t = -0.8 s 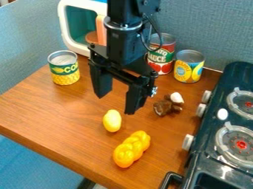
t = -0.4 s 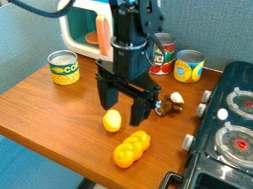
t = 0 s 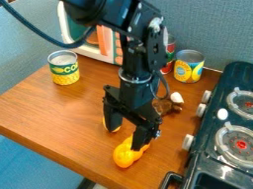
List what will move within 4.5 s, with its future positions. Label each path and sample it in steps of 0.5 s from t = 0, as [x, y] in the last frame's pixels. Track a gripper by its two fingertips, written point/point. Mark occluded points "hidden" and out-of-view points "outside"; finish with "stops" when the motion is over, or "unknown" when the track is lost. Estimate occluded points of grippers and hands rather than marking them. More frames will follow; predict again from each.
orange braided toy bread: [132, 149] [132, 149] [132, 149] [133, 150] [134, 150] [137, 91] [119, 80] [100, 68] [95, 80] [94, 88]
black robot gripper: [111, 131]/[135, 150] [112, 139]/[135, 158] [113, 145]/[136, 164] [116, 149]/[137, 165] [119, 152]/[138, 167] [123, 98]/[145, 106] [105, 87]/[126, 93] [87, 76]/[107, 80] [83, 87]/[103, 91] [81, 95]/[104, 98]

